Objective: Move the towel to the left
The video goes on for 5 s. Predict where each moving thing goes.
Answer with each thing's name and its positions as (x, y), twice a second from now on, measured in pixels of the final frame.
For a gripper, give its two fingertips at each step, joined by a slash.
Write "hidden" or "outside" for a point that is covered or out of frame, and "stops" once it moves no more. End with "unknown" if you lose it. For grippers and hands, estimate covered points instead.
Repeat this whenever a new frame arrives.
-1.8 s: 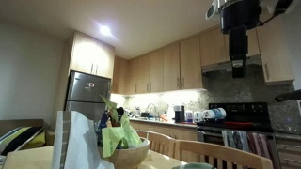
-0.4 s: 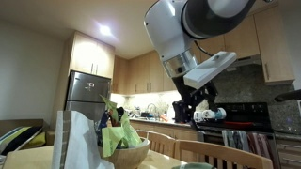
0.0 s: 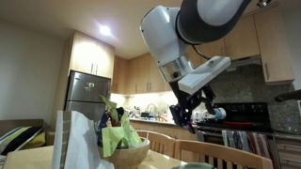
green patterned towel: (194, 167) (194, 167) (194, 167) (194, 167) (194, 167) (194, 167) hidden hidden hidden hidden (172, 160)
gripper: (211, 116)/(193, 133) (203, 134)/(176, 143) (186, 154)/(159, 152) (193, 160)/(169, 155) outside/(184, 167) outside outside outside outside outside outside

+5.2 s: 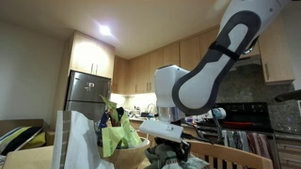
green patterned towel: (172, 160) (169, 158) (164, 160) (154, 163) hidden hidden hidden hidden hidden hidden hidden
gripper: (176, 166)/(171, 164) (172, 162)/(167, 160) (171, 166)/(166, 164) outside/(152, 167) outside outside outside outside outside outside (180, 161)/(144, 165)

